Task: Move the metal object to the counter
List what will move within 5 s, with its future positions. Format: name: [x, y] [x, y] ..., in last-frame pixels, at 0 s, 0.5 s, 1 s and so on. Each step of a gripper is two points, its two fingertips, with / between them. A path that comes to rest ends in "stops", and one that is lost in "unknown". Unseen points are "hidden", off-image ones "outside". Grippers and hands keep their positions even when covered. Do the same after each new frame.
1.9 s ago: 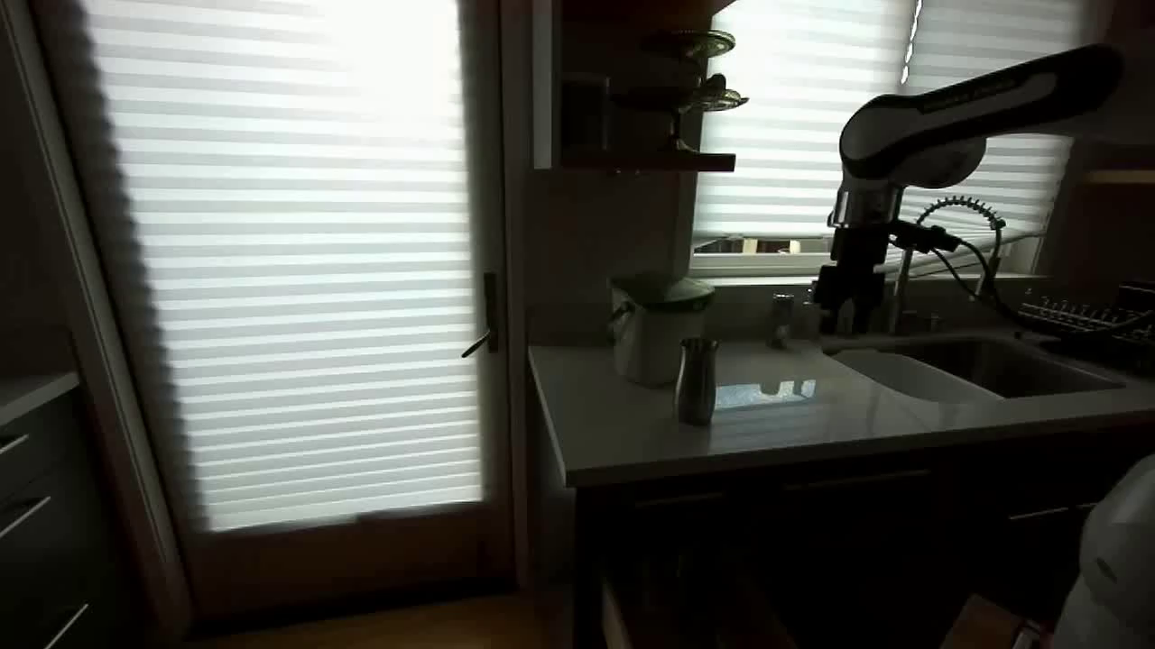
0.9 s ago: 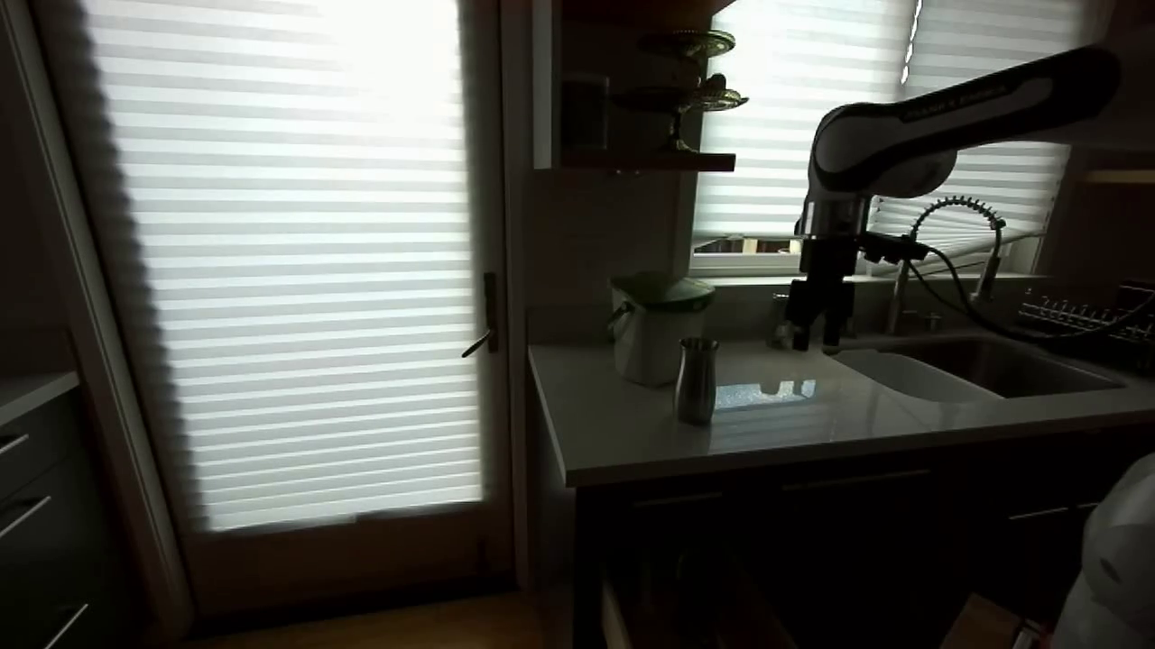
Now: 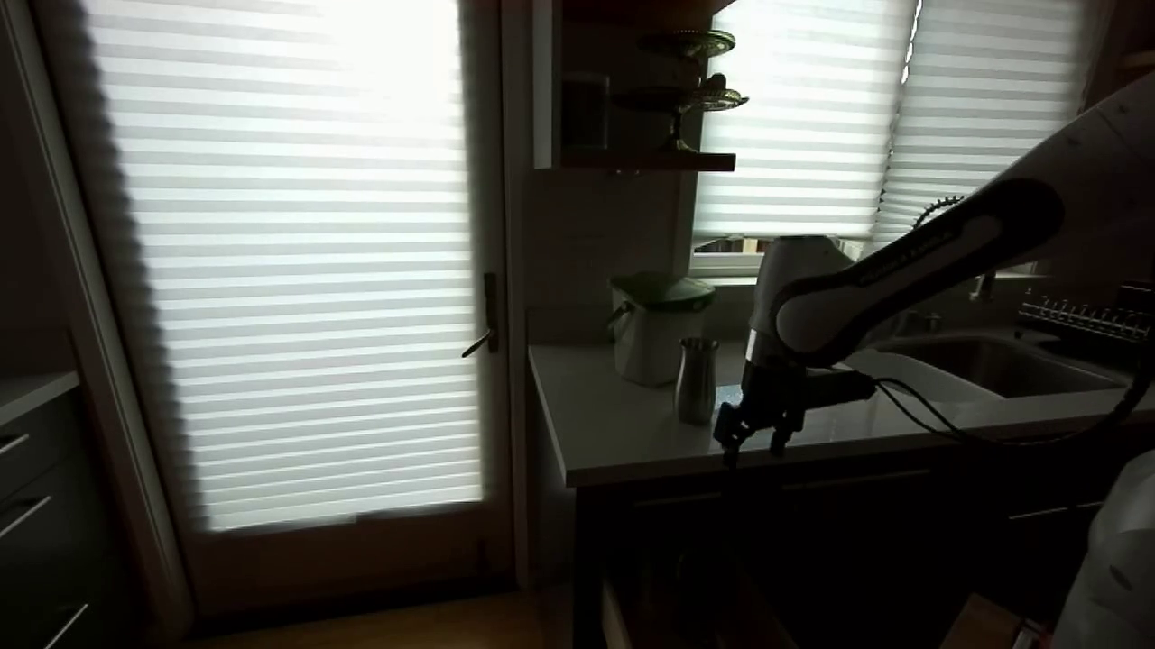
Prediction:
gripper: [774, 455]/[732, 466] [769, 475]/[728, 488] [764, 495]/[722, 508] [746, 544]/[699, 552] [749, 592]/[700, 596] [747, 612]/[699, 617] [747, 610]/[698, 616] [713, 602]/[667, 602] [726, 620]/[680, 619] [723, 618]/[682, 616] [707, 615]/[693, 614]

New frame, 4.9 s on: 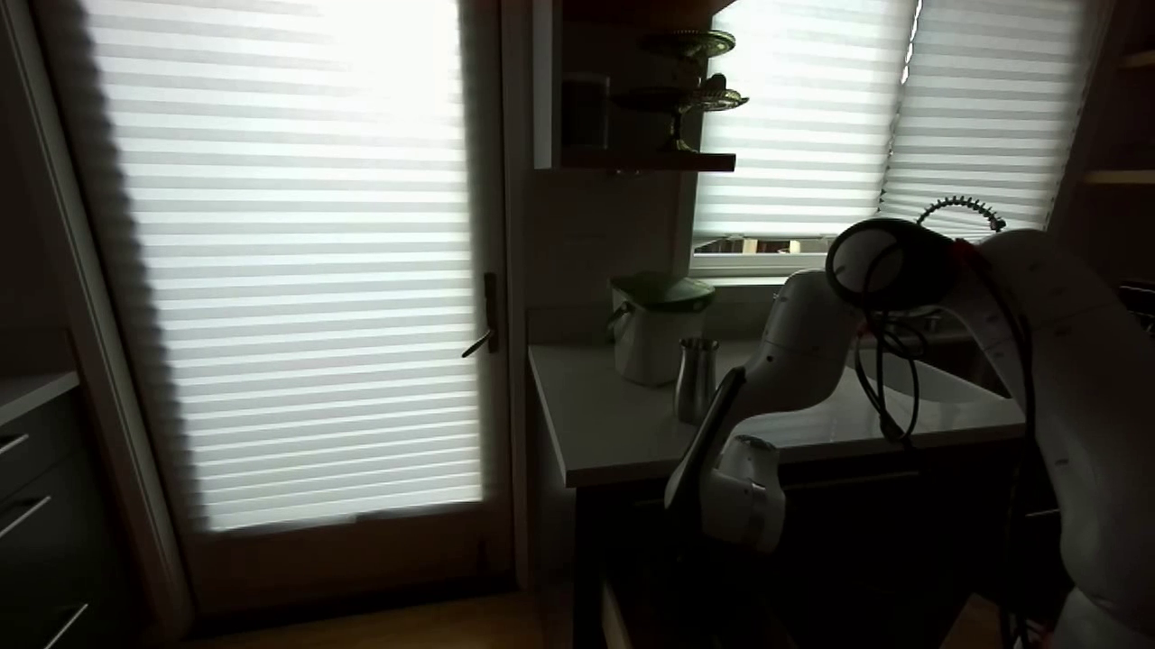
metal strainer: [707, 588] [707, 588] [707, 589] [706, 598] [708, 599] [711, 581] [711, 543] [709, 501] [676, 441] [638, 395] [626, 393]
gripper: [711, 617]/[689, 615] [699, 610]/[697, 610] [700, 615]/[699, 615] [713, 634]/[711, 633] [723, 625]/[721, 624] [740, 617]/[738, 616] [728, 576]/[727, 575] [730, 525]/[729, 524] [690, 455]/[689, 453] [633, 406]/[633, 404] [619, 410]/[618, 408]

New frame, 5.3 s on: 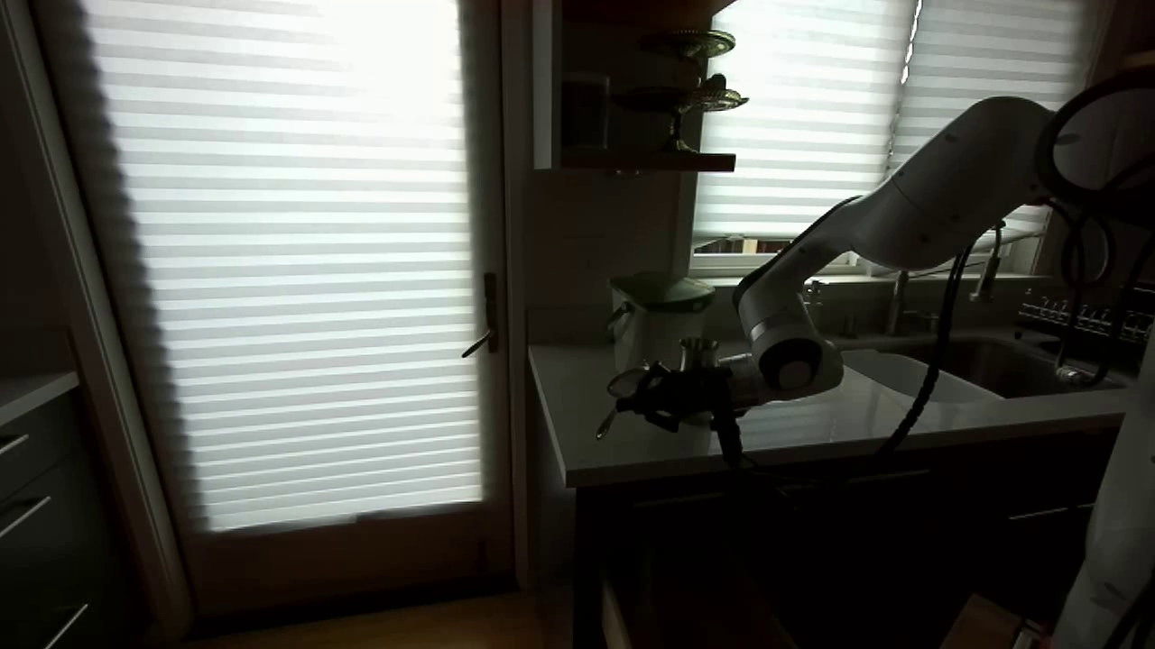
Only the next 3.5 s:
gripper: [618, 410]/[618, 408] [621, 409]/[620, 408] [621, 417]/[620, 416] [621, 418]/[619, 415] [630, 428]/[612, 407] [647, 432]/[619, 399] [697, 413]/[662, 385] [765, 392]/[722, 375]

